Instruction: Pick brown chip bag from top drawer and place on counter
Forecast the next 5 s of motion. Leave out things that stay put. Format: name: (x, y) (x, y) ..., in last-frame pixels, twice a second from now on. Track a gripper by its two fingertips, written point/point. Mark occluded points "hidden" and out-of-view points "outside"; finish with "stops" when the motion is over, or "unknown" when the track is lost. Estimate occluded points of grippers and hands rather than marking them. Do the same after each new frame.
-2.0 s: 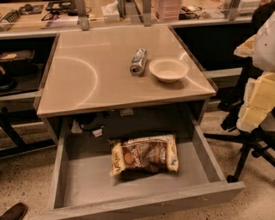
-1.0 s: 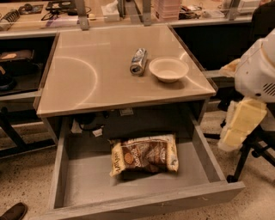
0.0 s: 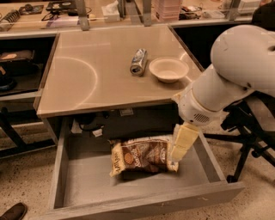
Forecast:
robot gripper: (174, 160)/(173, 98) (161, 166)/(160, 107) (153, 171)/(152, 114) (149, 174)/(146, 119) (147, 176)/(143, 122) (146, 176)/(141, 126) (146, 175)/(142, 128) (147, 175)/(144, 132) (146, 175)/(144, 137) (145, 168)/(144, 146) (145, 164)/(144, 150)

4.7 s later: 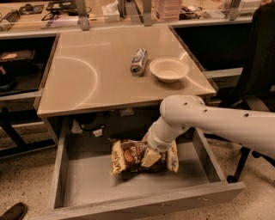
brown chip bag: (144, 156) (145, 156) (145, 156) (144, 155) (142, 154) (129, 143) (121, 131) (113, 116) (104, 85) (99, 71) (92, 64)
robot gripper: (145, 166)/(144, 149) (145, 164)/(144, 150) (145, 161)/(144, 151) (144, 159)/(144, 152) (142, 158)/(142, 150) (129, 149)/(130, 141) (122, 138)/(122, 130) (115, 122)/(116, 114) (104, 91)/(106, 84) (99, 77)/(101, 70) (92, 69)/(94, 63)

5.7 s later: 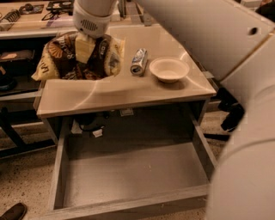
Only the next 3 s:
brown chip bag: (82, 58) (83, 59) (84, 59) (83, 61) (77, 63) stops
robot gripper: (82, 63)/(84, 57) (83, 63)/(85, 57) (84, 63)/(86, 58) (83, 64)/(85, 59) (77, 67)/(79, 61) (77, 67)/(79, 61) (78, 66)/(80, 59)

